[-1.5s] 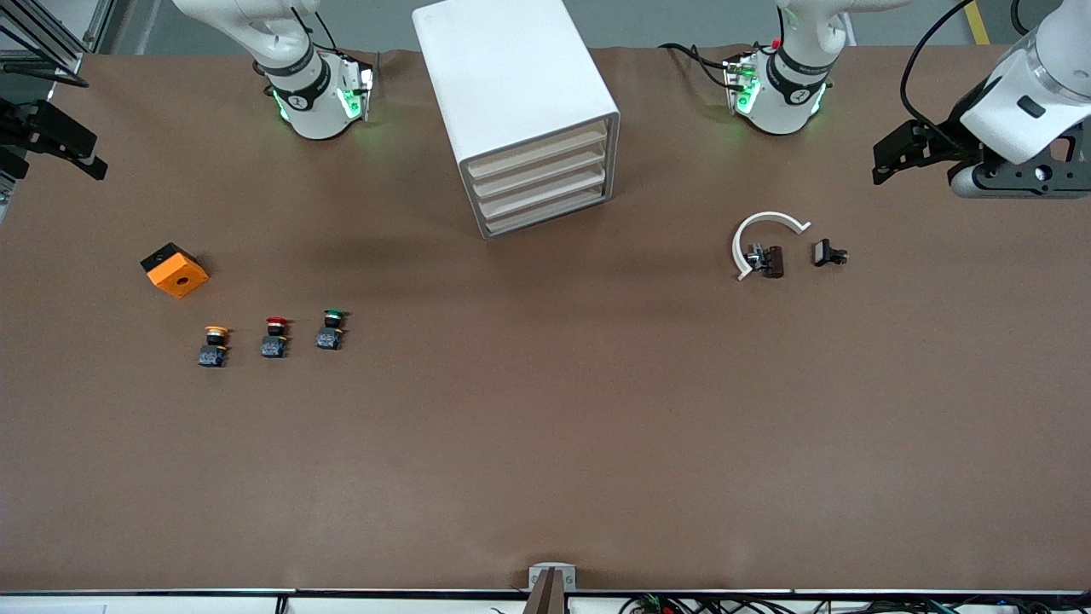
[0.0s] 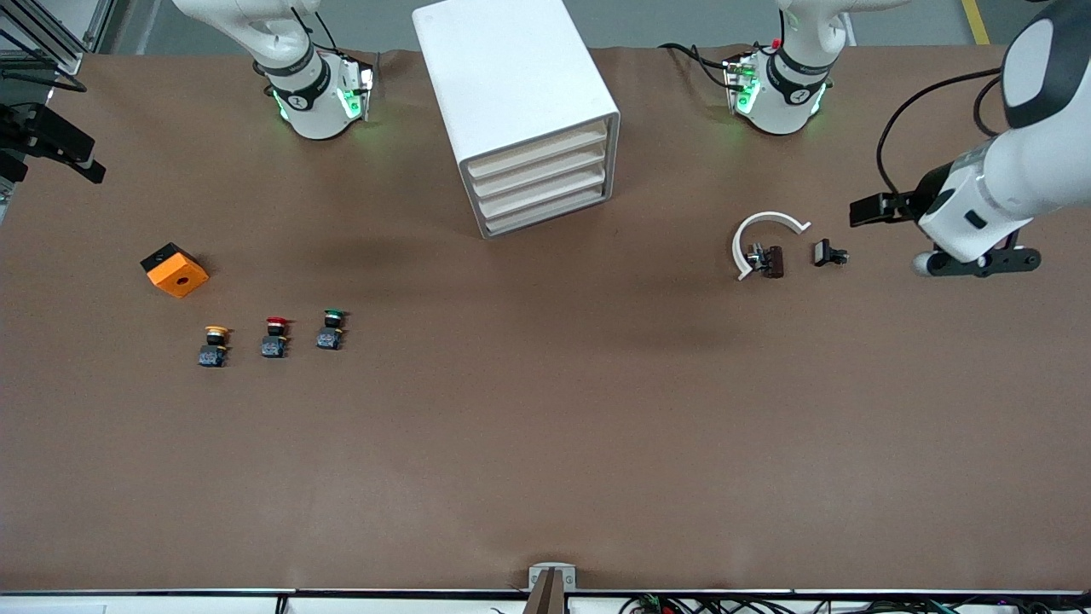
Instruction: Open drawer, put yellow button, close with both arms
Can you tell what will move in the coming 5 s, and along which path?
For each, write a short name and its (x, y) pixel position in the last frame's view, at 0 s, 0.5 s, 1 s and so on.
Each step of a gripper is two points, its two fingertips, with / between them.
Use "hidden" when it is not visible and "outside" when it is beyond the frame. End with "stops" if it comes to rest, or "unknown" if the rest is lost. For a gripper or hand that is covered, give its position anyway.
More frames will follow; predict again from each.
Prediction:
robot's left gripper: (852, 222)/(913, 218) (778, 260)/(833, 253) (728, 272)/(778, 255) (681, 272)/(720, 238) (655, 261)/(679, 216) (648, 219)/(665, 179) (633, 191)/(644, 159) (617, 175)/(621, 149) (608, 167)/(612, 144) (593, 162)/(596, 137) (577, 154)/(579, 131)
robot's right gripper: (27, 175)/(99, 177) (18, 174)/(90, 177) (20, 174)/(92, 177) (21, 175)/(93, 177) (19, 179)/(92, 182) (4, 182)/(77, 186) outside/(70, 188) outside/(72, 188) outside/(72, 189) (68, 258)/(132, 263) (80, 273)/(139, 280)

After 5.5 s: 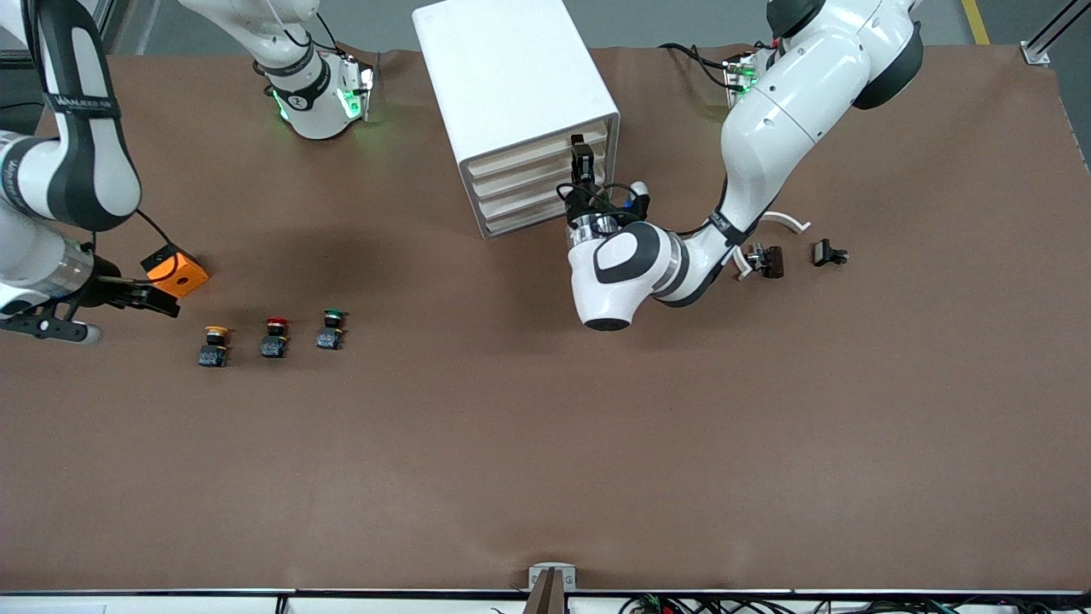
yellow button: (213, 346) (213, 346) (213, 346) (212, 346) (211, 346) (180, 346) (169, 327) (183, 293) (223, 265) (305, 249) (394, 219)
white drawer: (537, 147) (540, 153) (545, 167) (551, 175) stops
robot's left gripper: (575, 141)/(576, 136) (579, 153)/(579, 148) (590, 183)/(590, 177) (607, 205)/(607, 199) (613, 211)/(613, 205) (624, 211)/(624, 205) (620, 207)/(620, 195) (604, 199)/(608, 177) (616, 205)/(621, 182) (645, 247)/(650, 217) (665, 296)/(681, 254)
robot's right gripper: (123, 304)/(172, 312) (155, 338)/(201, 343) (173, 346)/(217, 350) (182, 346)/(225, 351) (199, 349)/(223, 350) (175, 350)/(196, 351) (161, 326)/(184, 332) (178, 279)/(198, 292) (223, 263)/(238, 282) (301, 245)/(313, 267) (397, 208)/(406, 232)

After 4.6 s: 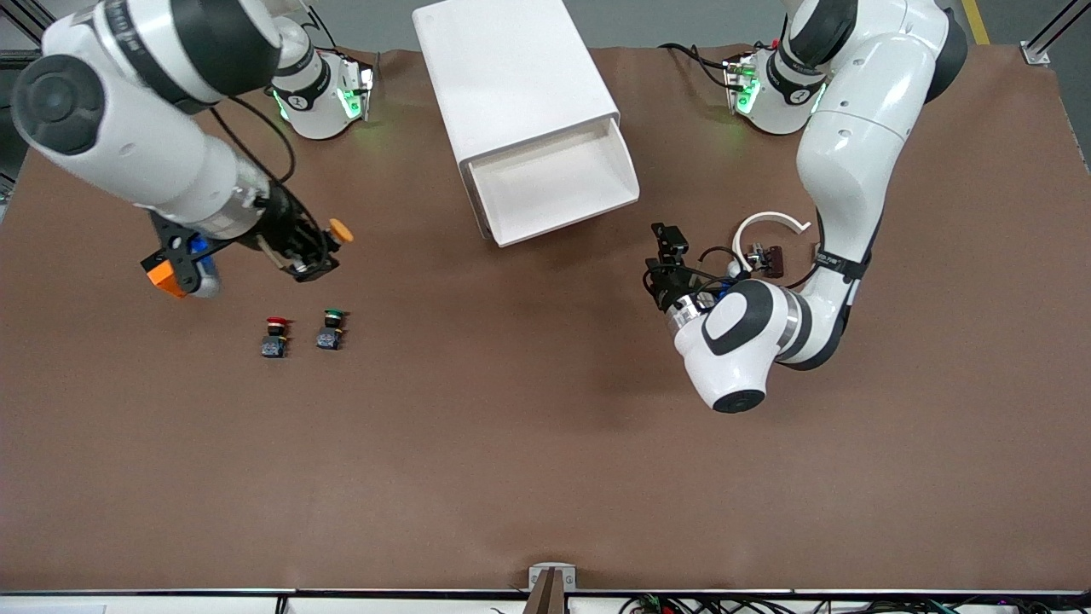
yellow button: (322, 246) (413, 212) (504, 178) (567, 162) (584, 169) (585, 171) (585, 171) (585, 171) hidden hidden hidden
robot's left gripper: (650, 258)/(656, 225) (668, 306)/(685, 264) (672, 324)/(701, 282) (673, 345)/(705, 302) (666, 364)/(698, 321) (660, 357)/(703, 328) (653, 332)/(700, 308) (606, 278)/(653, 260) (567, 244)/(613, 226) (550, 224)/(596, 206) (541, 209)/(585, 190)
robot's right gripper: (320, 242)/(332, 265) (423, 196)/(431, 221) (524, 151)/(528, 174) (564, 159)/(566, 180) (582, 163)/(583, 183) (582, 164)/(583, 187) (572, 151)/(578, 200) (505, 157)/(523, 212) (365, 222)/(403, 270) (228, 277)/(286, 300) (79, 255)/(147, 257)

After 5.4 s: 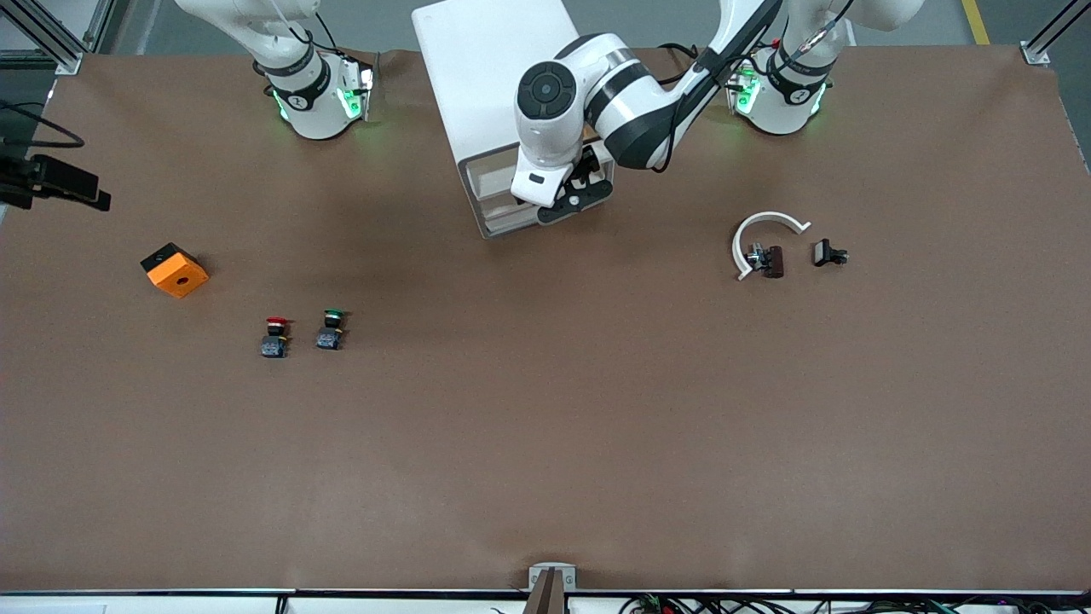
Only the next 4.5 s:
robot's left gripper: (533, 199)/(577, 180) (521, 182)/(563, 162) (519, 181)/(561, 160) (522, 206)/(565, 185) (578, 271)/(624, 254) (681, 293)/(731, 282) (780, 288)/(833, 283) (815, 263)/(870, 264) (862, 227)/(923, 226) (895, 192)/(962, 190)
robot's right gripper: (34, 201)/(106, 203) (39, 170)/(112, 173) (45, 179)/(117, 181) (68, 179)/(137, 181) (72, 168)/(142, 169) (75, 184)/(146, 183) (60, 189)/(133, 188) (53, 187)/(127, 186) (39, 176)/(113, 177) (37, 176)/(110, 177)

